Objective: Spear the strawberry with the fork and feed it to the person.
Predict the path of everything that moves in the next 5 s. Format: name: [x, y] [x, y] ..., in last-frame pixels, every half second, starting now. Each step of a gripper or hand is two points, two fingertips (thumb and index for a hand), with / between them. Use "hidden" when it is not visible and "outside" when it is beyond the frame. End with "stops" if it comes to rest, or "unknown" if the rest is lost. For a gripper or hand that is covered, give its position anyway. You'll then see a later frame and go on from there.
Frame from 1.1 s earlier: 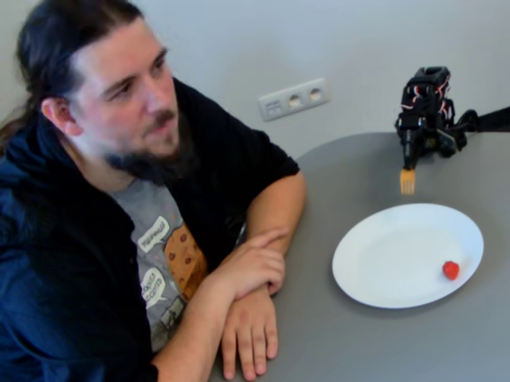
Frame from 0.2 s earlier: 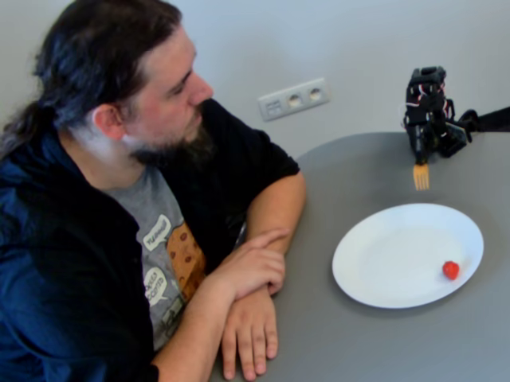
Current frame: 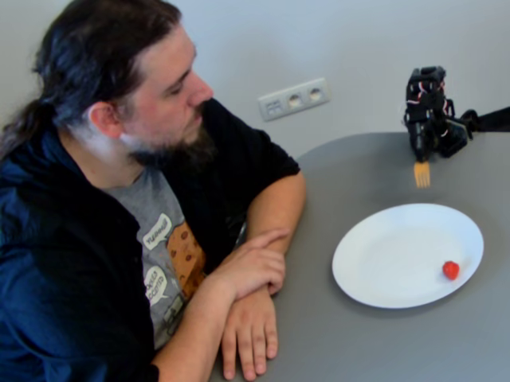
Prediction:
red strawberry: [451, 271] [451, 271] [451, 271] [451, 271] [451, 271] [450, 271] [446, 271] [444, 267] [450, 265] [450, 254] [418, 218]
small wooden fork: [422, 169] [416, 152] [435, 178] [444, 201] [448, 231] [448, 245] [442, 250] [440, 247] [450, 247] [451, 239] [419, 203]
black robot gripper: [421, 163]/[422, 161] [415, 146]/[417, 144] [434, 172]/[436, 169] [443, 197]/[445, 193] [448, 226]/[448, 222] [447, 239]/[448, 235] [441, 244]/[443, 240] [439, 241]/[441, 237] [449, 242]/[450, 238] [450, 234]/[451, 230] [419, 198]/[421, 195]
hand on the right: [241, 246]/[288, 232] [241, 246]/[290, 242] stops

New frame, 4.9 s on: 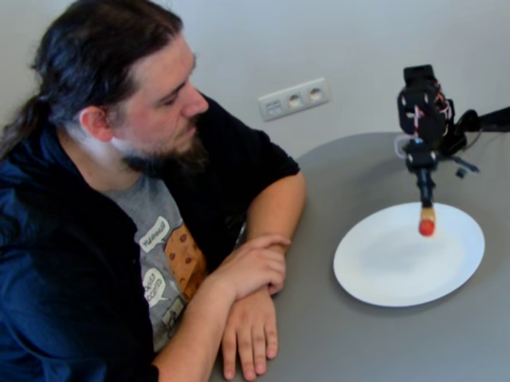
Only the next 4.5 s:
red strawberry: [426, 228] [383, 181] [320, 144] [275, 151] [239, 146] [225, 128] hidden hidden hidden hidden
small wooden fork: [428, 213] [385, 163] [326, 126] [283, 133] [249, 129] [238, 112] [237, 114] [334, 112] [366, 66] [388, 104]
black robot gripper: [427, 208]/[429, 205] [385, 158]/[388, 155] [328, 120]/[332, 121] [286, 127]/[290, 129] [253, 124]/[257, 127] [240, 108]/[245, 112] [242, 107]/[247, 112] [335, 106]/[340, 106] [367, 59]/[372, 59] [389, 97]/[393, 96]

